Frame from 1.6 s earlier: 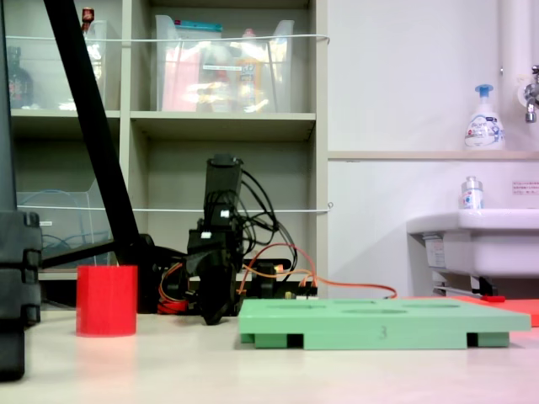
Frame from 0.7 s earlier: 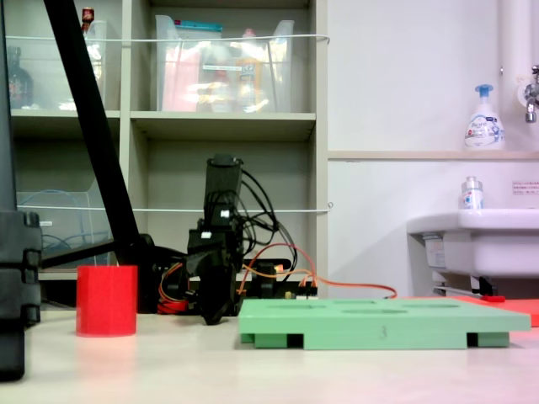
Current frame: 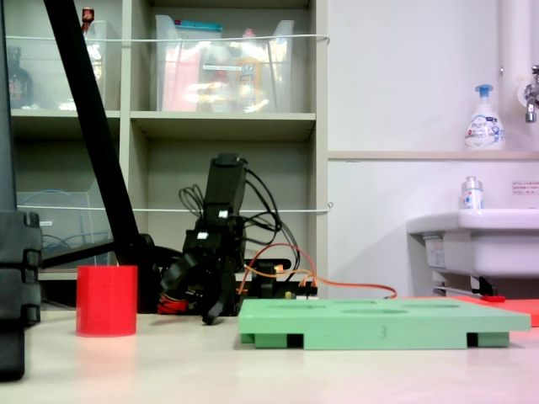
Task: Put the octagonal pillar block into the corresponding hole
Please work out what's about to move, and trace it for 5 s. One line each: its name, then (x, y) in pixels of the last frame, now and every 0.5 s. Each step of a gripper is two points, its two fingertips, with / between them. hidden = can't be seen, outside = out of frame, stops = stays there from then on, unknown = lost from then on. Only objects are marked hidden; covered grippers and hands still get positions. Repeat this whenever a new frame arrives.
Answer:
red octagonal pillar block: (106, 300) (106, 300) (106, 300) (106, 300) (106, 300) (106, 300) (106, 300) (107, 300) (115, 298) (158, 281) (222, 255)
black robot gripper: (163, 287)/(208, 322) (136, 252)/(191, 286) (108, 216)/(174, 249) (81, 218)/(161, 252) (68, 244)/(154, 279) (64, 263)/(151, 298) (62, 274)/(147, 307) (66, 284)/(142, 302) (81, 281)/(147, 293) (127, 264)/(190, 271) (191, 244)/(254, 240)

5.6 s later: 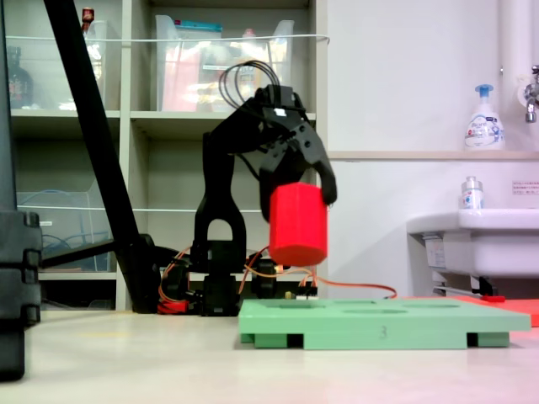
red octagonal pillar block: (298, 224) (330, 242) (362, 263) (370, 274) (372, 279) (373, 277) (373, 272) (372, 266) (371, 262) (364, 263) (362, 266)
black robot gripper: (268, 220)/(330, 202) (298, 242)/(360, 215) (328, 265)/(390, 232) (335, 279)/(397, 247) (339, 284)/(400, 254) (340, 282)/(401, 252) (341, 274)/(401, 245) (342, 266)/(401, 237) (342, 260)/(399, 232) (336, 259)/(392, 236) (330, 264)/(388, 239)

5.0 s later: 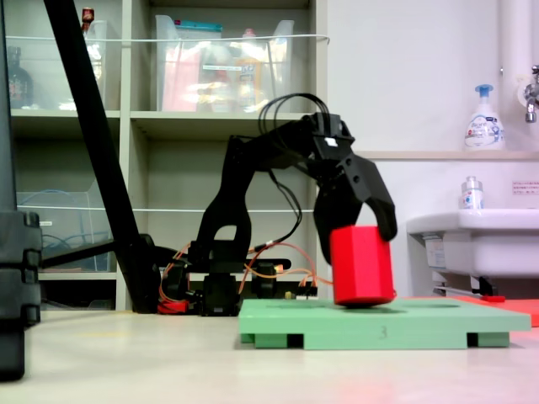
red octagonal pillar block: (362, 266) (369, 266) (376, 265) (372, 265) (368, 265) (365, 265) (365, 266) (365, 269) (369, 279) (372, 297) (372, 300)
black robot gripper: (330, 264)/(388, 239) (336, 265)/(397, 238) (343, 265)/(406, 237) (339, 265)/(400, 236) (334, 266)/(394, 235) (331, 266)/(390, 235) (330, 266)/(388, 235) (330, 268)/(388, 237) (333, 279)/(393, 249) (335, 295)/(398, 268) (322, 294)/(402, 275)

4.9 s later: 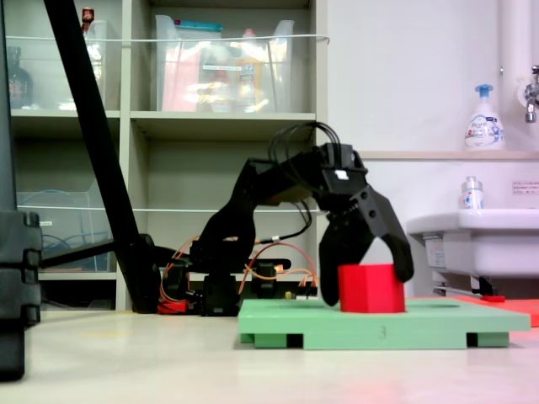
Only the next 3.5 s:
black robot gripper: (331, 305)/(404, 280) (306, 239)/(389, 229) (300, 121)/(357, 118) (220, 48)/(240, 59) (182, 245)/(217, 279) (216, 320)/(222, 323) stops

